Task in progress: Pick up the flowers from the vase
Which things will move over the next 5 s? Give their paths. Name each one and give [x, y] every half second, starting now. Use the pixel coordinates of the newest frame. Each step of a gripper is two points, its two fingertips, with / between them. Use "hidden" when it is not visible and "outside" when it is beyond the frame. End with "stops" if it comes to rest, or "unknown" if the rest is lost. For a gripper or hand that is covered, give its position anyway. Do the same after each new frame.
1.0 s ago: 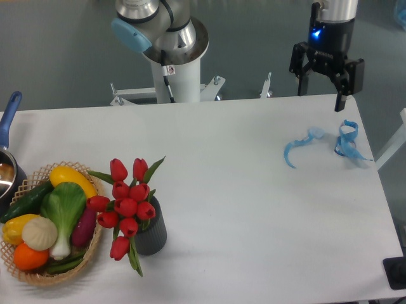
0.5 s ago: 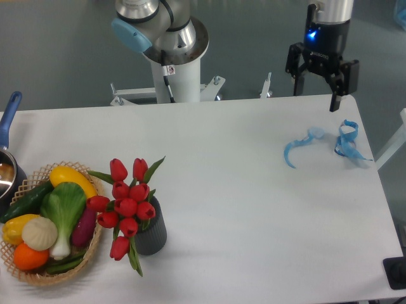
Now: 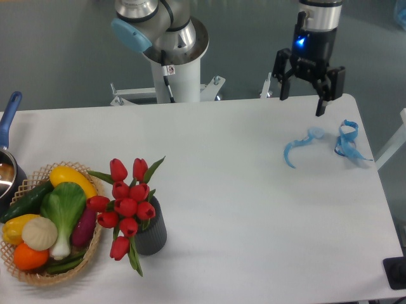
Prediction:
red tulip bouquet: [127, 206] [127, 206] [127, 206] [127, 206] [127, 206] [127, 206] [122, 207] [124, 203] [134, 195] [161, 175] [188, 156]
gripper: [319, 112]/[286, 98] [265, 145]/[231, 127] [205, 178]/[177, 152] [166, 196]/[142, 167] [161, 212]/[137, 182] [151, 222]/[128, 191] [140, 225]/[120, 199] [136, 221]/[125, 206] [137, 210]/[124, 194] [133, 197]/[116, 180] [138, 174]/[117, 157]

